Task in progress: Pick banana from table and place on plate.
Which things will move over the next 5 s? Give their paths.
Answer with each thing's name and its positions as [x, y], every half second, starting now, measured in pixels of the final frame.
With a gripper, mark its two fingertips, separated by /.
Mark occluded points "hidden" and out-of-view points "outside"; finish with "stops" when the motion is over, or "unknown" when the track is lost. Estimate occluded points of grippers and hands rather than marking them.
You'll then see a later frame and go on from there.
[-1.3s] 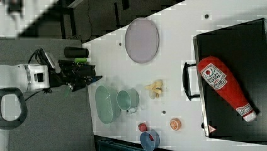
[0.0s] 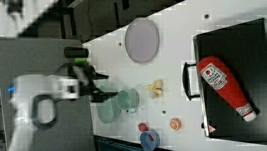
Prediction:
yellow peeled toy banana: [155, 89] [155, 89] [155, 89] [155, 89] [153, 85] [142, 79] [124, 70] [106, 60] [112, 53] [131, 46] [138, 41]
black robot gripper: [109, 77]/[118, 93] [124, 80]/[132, 95] [138, 84]/[147, 96] [153, 87]/[162, 97] [151, 86]/[156, 92] [141, 81]/[144, 85] [124, 72]/[128, 76] [107, 64]/[111, 67] [113, 56]/[116, 59] [131, 48]/[134, 52] [137, 43]/[142, 47]

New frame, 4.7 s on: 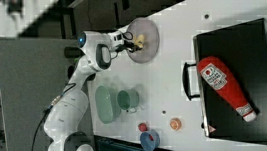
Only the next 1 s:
black robot gripper: [139, 45]/[142, 48] [132, 43]/[138, 48] [119, 44]/[128, 51]

